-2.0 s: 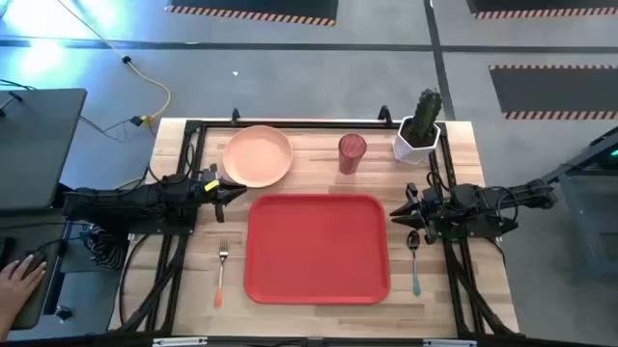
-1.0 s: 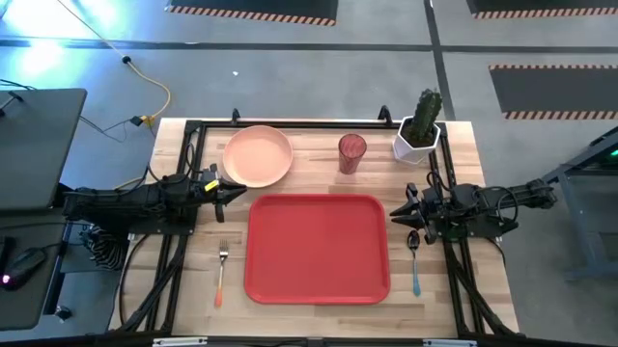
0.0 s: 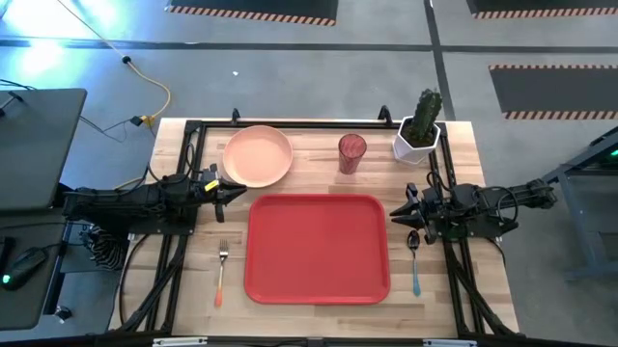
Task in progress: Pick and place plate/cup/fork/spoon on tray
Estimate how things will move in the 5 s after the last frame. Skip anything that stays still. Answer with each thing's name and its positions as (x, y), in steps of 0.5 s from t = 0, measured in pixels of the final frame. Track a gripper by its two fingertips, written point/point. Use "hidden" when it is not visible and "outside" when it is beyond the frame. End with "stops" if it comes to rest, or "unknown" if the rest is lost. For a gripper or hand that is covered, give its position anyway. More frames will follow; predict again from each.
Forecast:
robot's left gripper: (247, 188)/(247, 190) (247, 188)/(247, 190) (247, 188)/(247, 190) (247, 187)/(247, 188) (247, 187)/(247, 187) (247, 187)/(247, 188) (244, 176)/(245, 178) (236, 154)/(238, 158) (258, 154)/(260, 160) (267, 164)/(270, 170) (271, 175)/(273, 180)
robot's right gripper: (392, 220)/(390, 216) (392, 220)/(390, 216) (392, 220)/(390, 216) (392, 220)/(390, 216) (392, 219)/(390, 215) (392, 219)/(390, 215) (391, 210)/(390, 206) (398, 192)/(396, 189) (411, 179)/(409, 176) stops

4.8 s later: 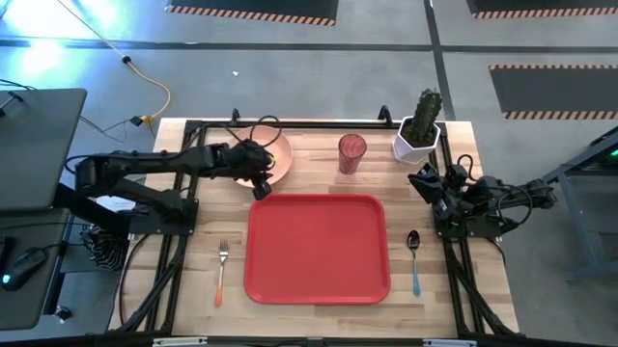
pink plate: (258, 156) (258, 156) (258, 156) (258, 156) (256, 155) (264, 155) (283, 168) (299, 174) (308, 180) (315, 205) (320, 232)
robot's left gripper: (270, 170)/(272, 175) (271, 179)/(273, 183) (270, 183)/(273, 187) (268, 184)/(271, 188) (269, 184)/(269, 184) (273, 184)/(273, 184) (276, 193)/(276, 193) (284, 211)/(284, 211) (292, 214)/(292, 214) (298, 243)/(298, 243) (297, 262)/(297, 262)
robot's right gripper: (411, 179)/(409, 176) (410, 178)/(408, 175) (407, 178)/(406, 175) (407, 178)/(406, 175) (407, 178)/(406, 175) (407, 173)/(406, 170) (404, 173)/(404, 170) (405, 171)/(404, 168) (402, 173)/(401, 171) (397, 178)/(397, 176) (395, 180)/(395, 178)

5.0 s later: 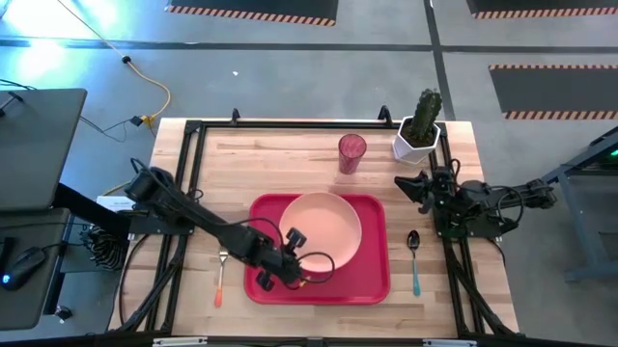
pink plate: (320, 232) (317, 240) (316, 245) stops
robot's left gripper: (297, 262)/(297, 262) (294, 271)/(294, 271) (288, 272)/(288, 272) (289, 272)/(288, 273) (289, 272)/(287, 274) (293, 262)/(292, 264) (280, 228)/(279, 230) (271, 182)/(271, 185) (255, 159)/(256, 161) (250, 149)/(251, 151) (248, 145)/(249, 147)
robot's right gripper: (395, 180)/(395, 178) (395, 181)/(394, 179) (394, 181)/(394, 179) (394, 181)/(394, 179) (395, 181)/(394, 179) (398, 178)/(397, 177) (422, 166)/(419, 162) (423, 145)/(425, 138) (405, 131)/(410, 124) (366, 137)/(371, 130) (346, 141)/(351, 136)

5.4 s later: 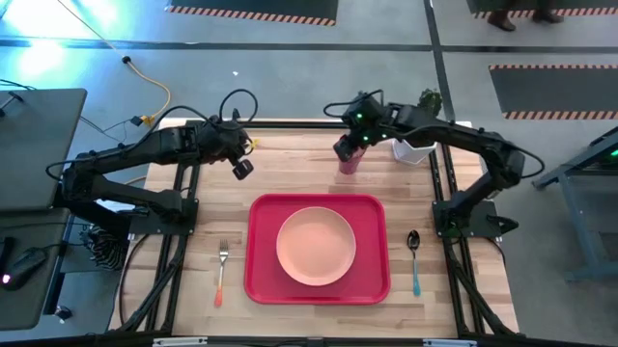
translucent red cup: (351, 153) (351, 153) (351, 153) (353, 158) (349, 151) (355, 158) (363, 169) (368, 184) (369, 200) (372, 212) (376, 210)
robot's left gripper: (246, 142)/(248, 144) (245, 140)/(247, 142) (245, 140)/(247, 142) (245, 140)/(247, 142) (247, 143)/(248, 145) (247, 142)/(248, 145) (246, 142)/(250, 147) (248, 148)/(253, 152) (245, 156)/(250, 159) stops
robot's right gripper: (336, 147)/(342, 142) (338, 157)/(344, 152) (343, 159)/(345, 158) (346, 157)/(346, 157) (341, 149)/(341, 149) (347, 143)/(347, 143) (360, 173)/(360, 173) (358, 197)/(358, 197) (356, 222)/(356, 222) (372, 222)/(372, 222) (371, 224)/(371, 224)

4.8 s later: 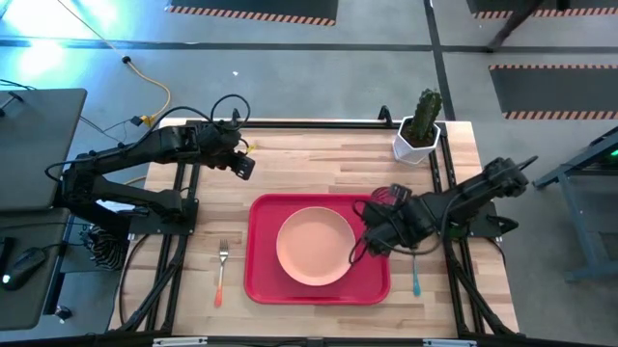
translucent red cup: (380, 207) (372, 215) stops
robot's left gripper: (243, 157)/(248, 160) (243, 157)/(248, 160) (243, 157)/(248, 160) (243, 157)/(248, 160) (243, 157)/(248, 160) (243, 157)/(248, 160) (236, 167)/(241, 169) (220, 185)/(226, 186) (211, 210)/(218, 211) (213, 233)/(219, 233) (214, 254)/(221, 254)
robot's right gripper: (377, 218)/(377, 218) (368, 227)/(368, 227) (363, 221)/(364, 221) (364, 224)/(364, 224) (363, 227)/(365, 222) (361, 224)/(363, 219) (347, 183)/(350, 178) (348, 153)/(352, 148) (350, 157)/(352, 152) stops

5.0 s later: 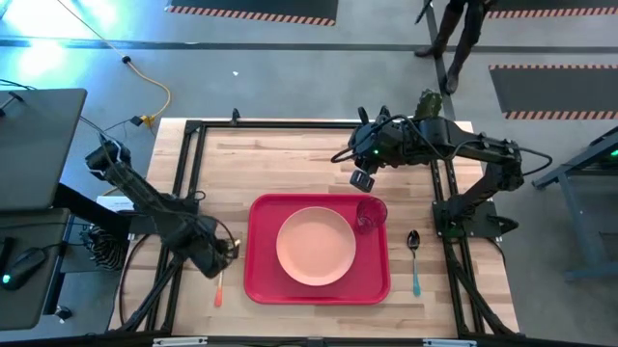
fork with orange handle: (221, 274) (221, 274) (221, 274) (221, 274) (223, 273) (239, 264) (253, 250) (261, 243) (262, 247) (262, 250) (262, 253)
robot's left gripper: (214, 254)/(221, 254) (218, 265)/(224, 265) (217, 268)/(224, 268) (220, 266)/(225, 267) (223, 266)/(223, 266) (241, 258)/(241, 258) (257, 241)/(258, 241) (261, 234)/(261, 234) (263, 241)/(264, 241) (262, 245)/(262, 245) (261, 247)/(261, 247)

